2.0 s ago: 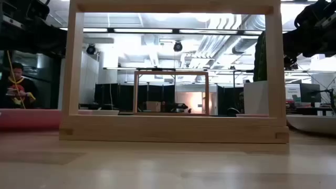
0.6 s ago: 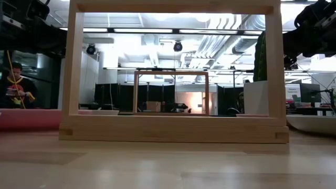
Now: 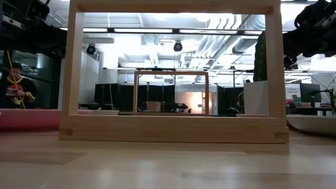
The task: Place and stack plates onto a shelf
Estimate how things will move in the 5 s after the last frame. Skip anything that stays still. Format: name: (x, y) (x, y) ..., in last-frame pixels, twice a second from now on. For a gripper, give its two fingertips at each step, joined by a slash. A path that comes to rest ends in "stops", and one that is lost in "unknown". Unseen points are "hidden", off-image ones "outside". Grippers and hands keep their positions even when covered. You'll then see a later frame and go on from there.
robot's right gripper: (266, 43)/(266, 44) (266, 43)/(266, 43) (266, 44)/(266, 44) (266, 43)/(266, 44) (266, 43)/(266, 43) (267, 12)/(267, 12) (247, 51)/(247, 51) (290, 105)/(298, 105) (293, 103)/(306, 104) (305, 107)/(315, 108) (309, 111)/(320, 112)

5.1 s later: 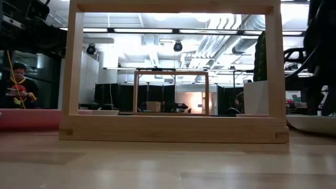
light pink plate: (272, 120) (272, 120) (270, 120) (266, 119) (261, 107) (235, 91) (192, 90) (168, 105) (165, 111) (165, 113) (166, 115)
robot's right gripper: (309, 113)/(320, 113) (310, 117)/(320, 116) (311, 117)/(313, 117) (306, 112)/(306, 112) (287, 93)/(287, 93) (259, 59)/(259, 59) (217, 73)/(217, 73) (195, 92)/(195, 92) (194, 101)/(194, 101) (194, 106)/(194, 106) (189, 104)/(194, 105)

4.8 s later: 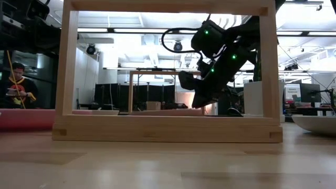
dark pink plate: (33, 120) (33, 120) (33, 120) (33, 120) (33, 120) (33, 120) (33, 120) (33, 120) (34, 118) (36, 118) (63, 95)
robot's left gripper: (77, 28)/(77, 28) (77, 28)/(77, 28) (77, 28)/(77, 28) (77, 28)/(77, 28) (78, 21)/(78, 21) (93, 56)/(92, 50) (90, 69)/(81, 66) (95, 95)/(83, 97) (91, 110)/(77, 113) (83, 111)/(81, 111) (95, 66)/(95, 66)
robot's right gripper: (193, 106)/(194, 107) (199, 99)/(207, 99) (246, 85)/(254, 86) (213, 29)/(214, 35) (208, 28)/(211, 33) (208, 28)/(211, 33) (209, 30)/(211, 36) stops

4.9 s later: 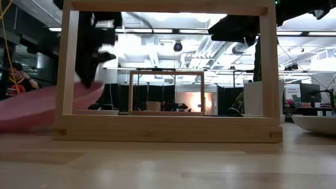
dark pink plate: (44, 107) (139, 49) (151, 66) (163, 82) (167, 92) (166, 104) (165, 111) stops
robot's left gripper: (88, 79)/(88, 79) (128, 42)/(128, 42) (134, 65)/(134, 65) (142, 77)/(142, 77) (143, 82)/(143, 82) (142, 83)/(144, 82) (139, 62)/(141, 60) (119, 67)/(120, 64) (106, 88)/(108, 89) (98, 103)/(99, 107) (94, 111)/(95, 115)
robot's right gripper: (209, 32)/(212, 38) (209, 32)/(212, 38) (209, 32)/(212, 38) (208, 35)/(211, 40) (208, 35)/(212, 41) (208, 35)/(212, 41) (209, 38)/(212, 43) stops

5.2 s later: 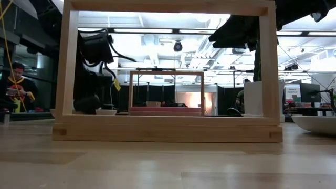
beige plate: (83, 115) (101, 84) (119, 52) (157, 46) (174, 60) (177, 70) (178, 80) (181, 93) (181, 102) stops
robot's left gripper: (93, 111)/(93, 113) (88, 81)/(88, 81) (96, 28)/(95, 28) (126, 25)/(126, 25) (131, 61)/(131, 61) (133, 62)/(131, 63) (134, 62)/(127, 65) (138, 63)/(118, 68) (130, 58)/(116, 61) (124, 44)/(122, 43) (125, 64)/(127, 63)
robot's right gripper: (210, 40)/(213, 45) (210, 40)/(213, 45) (210, 40)/(213, 45) (210, 40)/(213, 45) (211, 42)/(214, 47) (211, 42)/(214, 47) (211, 42)/(214, 47) (211, 42)/(214, 47) (211, 42)/(214, 47) (211, 42)/(214, 48) (210, 48)/(214, 54)

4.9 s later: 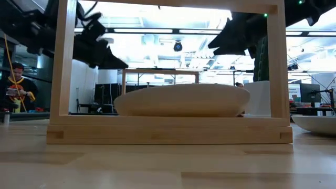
beige plate: (182, 102) (182, 102) (165, 103) (165, 103) (165, 103) (165, 103) (169, 103) (174, 103) (174, 103) (172, 103) (162, 102)
wooden shelf: (170, 71) (169, 71) (149, 75) stops
robot's left gripper: (125, 61)/(127, 60) (125, 71)/(125, 71) (124, 69)/(124, 69) (132, 49)/(132, 49) (132, 21)/(132, 21) (131, 18)/(131, 18) (131, 18)/(131, 18) (131, 19)/(131, 19) (131, 22)/(131, 22) stops
robot's right gripper: (209, 47)/(214, 52) (210, 49)/(215, 54) (209, 47)/(212, 54) (210, 71)/(210, 79) (205, 95)/(205, 95) (200, 101)/(200, 101) (201, 110)/(201, 110) (188, 97)/(188, 97) (235, 96)/(235, 96) (229, 111)/(229, 111) (218, 104)/(218, 104)

